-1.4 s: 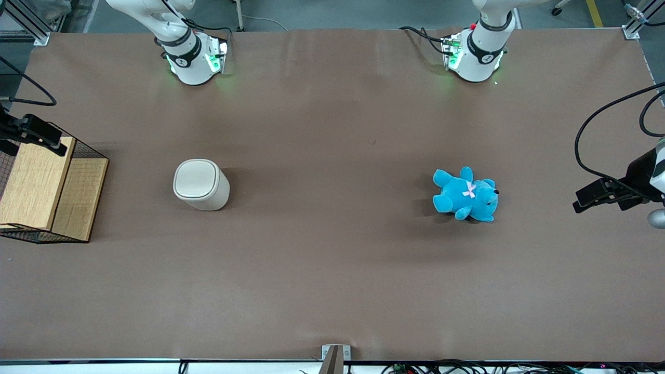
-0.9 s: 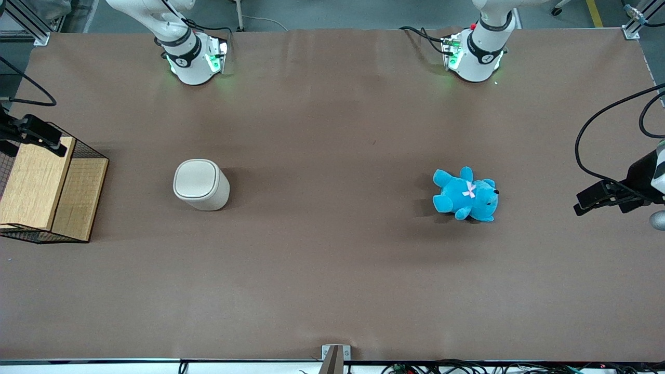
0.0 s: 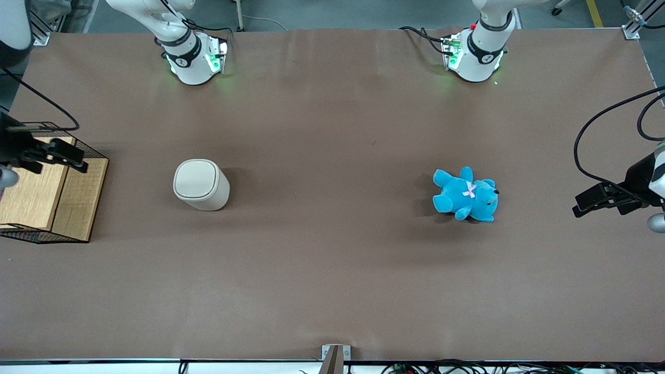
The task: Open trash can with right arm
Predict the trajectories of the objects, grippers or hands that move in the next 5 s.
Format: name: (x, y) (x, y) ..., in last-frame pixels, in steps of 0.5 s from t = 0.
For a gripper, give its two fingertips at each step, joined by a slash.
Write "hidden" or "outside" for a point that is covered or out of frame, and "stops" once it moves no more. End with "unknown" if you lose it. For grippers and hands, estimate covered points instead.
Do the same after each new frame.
left gripper: (87, 165)/(84, 171) (136, 166)/(133, 172) (184, 168)/(182, 173) (198, 172)/(197, 177) (205, 173)/(204, 178) (161, 165)/(159, 171) (124, 169)/(122, 175) (109, 159)/(106, 165) (98, 144)/(95, 150) (91, 135)/(88, 141) (88, 136)/(85, 142)

